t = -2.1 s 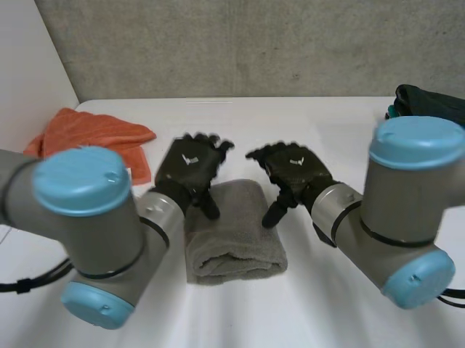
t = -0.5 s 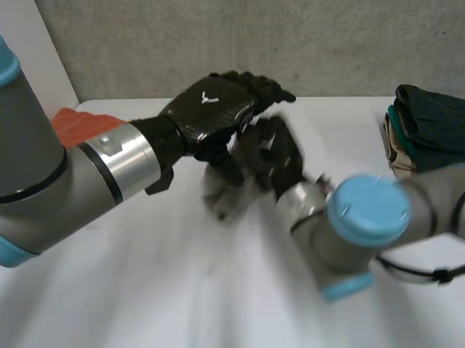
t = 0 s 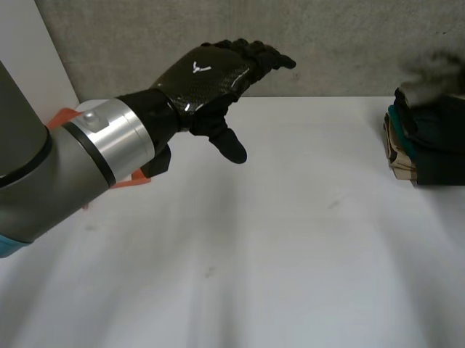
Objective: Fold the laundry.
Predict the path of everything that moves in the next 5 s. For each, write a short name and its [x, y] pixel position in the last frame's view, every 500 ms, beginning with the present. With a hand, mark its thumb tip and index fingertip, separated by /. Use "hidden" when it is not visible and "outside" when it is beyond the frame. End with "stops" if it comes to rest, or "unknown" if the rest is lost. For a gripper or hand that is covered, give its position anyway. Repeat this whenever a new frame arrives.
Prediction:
gray towel: [438, 78] [440, 109] stops
orange towel: [93, 151] [93, 151] [93, 151] [93, 151] [93, 151] [93, 150] [94, 148] [97, 119] [130, 145] [171, 187] [221, 207]
left robot hand: [242, 159]/[294, 65] [248, 171]/[302, 81] [234, 55]/[251, 0] [126, 127]/[135, 87] [81, 157]/[89, 120] [80, 163]/[89, 115] [75, 155]/[81, 123] [134, 92]/[135, 67] [139, 115]/[146, 83] [128, 162]/[142, 121] [157, 200]/[174, 161]
right robot hand: outside outside outside [335, 217]/[307, 152] [337, 216]/[310, 150] [337, 219]/[309, 153] [338, 223]/[309, 158] [351, 208]/[326, 142] [324, 227]/[302, 164] [286, 256]/[267, 198] [311, 235]/[294, 187]

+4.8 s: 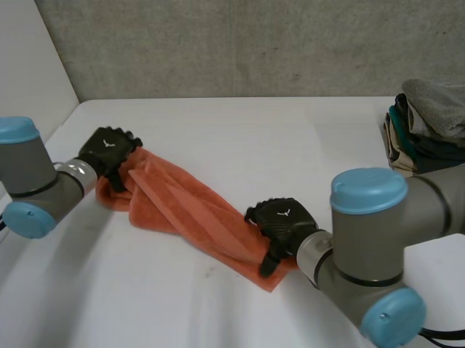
orange towel: [195, 212] [262, 201] [267, 235] [278, 229] [286, 200] [294, 189] [275, 204] [256, 219] [251, 204] [245, 71] [239, 100]
left robot hand: [121, 190]/[140, 144] [211, 215]/[225, 186] [193, 213]/[205, 149] [155, 283]/[174, 225] [146, 202]/[159, 159] [129, 152]/[138, 115] [103, 202]/[122, 163] [77, 253]/[106, 211] [103, 189]/[118, 158] outside [109, 174]/[115, 144]
right robot hand: [264, 274]/[246, 218] [383, 176]/[365, 141] [387, 191]/[371, 128] [314, 273]/[302, 236] [398, 175]/[376, 132] [444, 139]/[424, 105] [447, 187]/[421, 153] [451, 235]/[417, 201] [407, 181]/[389, 154] outside [383, 167]/[368, 138]

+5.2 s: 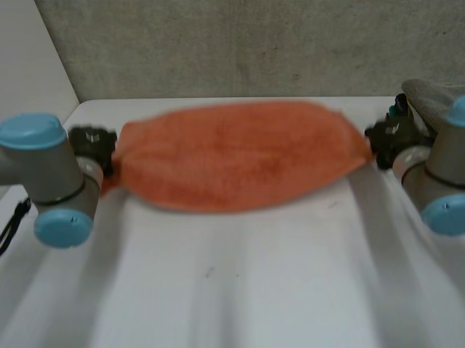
orange towel: [236, 155] [240, 178] [242, 176] [247, 171] [247, 173] [251, 186] [254, 212] [251, 183] [253, 191] [299, 201] [291, 206]
left robot hand: [109, 174]/[115, 144] [94, 213]/[106, 178] [95, 239]/[117, 197] [108, 207]/[125, 173] [113, 200]/[131, 167] [98, 231]/[122, 197] [81, 242]/[109, 206] [119, 167]/[133, 133] [138, 174]/[156, 116] [138, 189]/[158, 127] [142, 186]/[163, 120]
right robot hand: [383, 167]/[368, 138] [397, 204]/[381, 174] [395, 210]/[378, 178] [394, 214]/[376, 181] [394, 215]/[376, 182] [416, 233]/[387, 201] [431, 219]/[403, 186] [386, 158]/[375, 126] [389, 195]/[373, 151] outside [211, 216]/[198, 197]

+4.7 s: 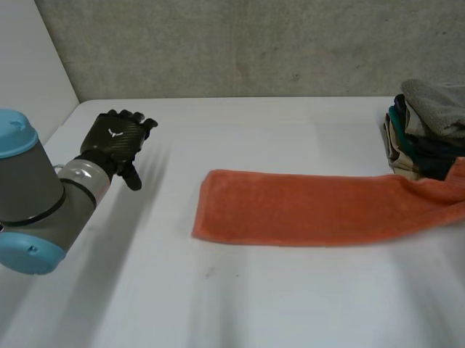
gray towel: [440, 110] [440, 110] [440, 110] [440, 110] [440, 110] [440, 110] [440, 110] [440, 110] [440, 110] [436, 120] [437, 117]
orange towel: [331, 207] [265, 206] [267, 207] [275, 207] [273, 211] [271, 216] [270, 217] [267, 196] [371, 23] [449, 102] [450, 99]
left robot hand: [136, 188]/[156, 124] [146, 185]/[167, 117] [227, 187]/[252, 125] [200, 203]/[218, 140] [214, 192]/[236, 125] [229, 181]/[255, 111] [256, 182]/[301, 106] [270, 182]/[329, 102] [274, 152]/[337, 58] [274, 172]/[333, 85] [278, 171]/[336, 83]
right robot hand: outside [211, 216]/[198, 197] [331, 241]/[312, 191] [262, 214]/[238, 185] [285, 219]/[260, 176] [309, 224]/[281, 166] [303, 251]/[271, 189] [291, 225]/[266, 175] [407, 40]/[396, 4] outside outside

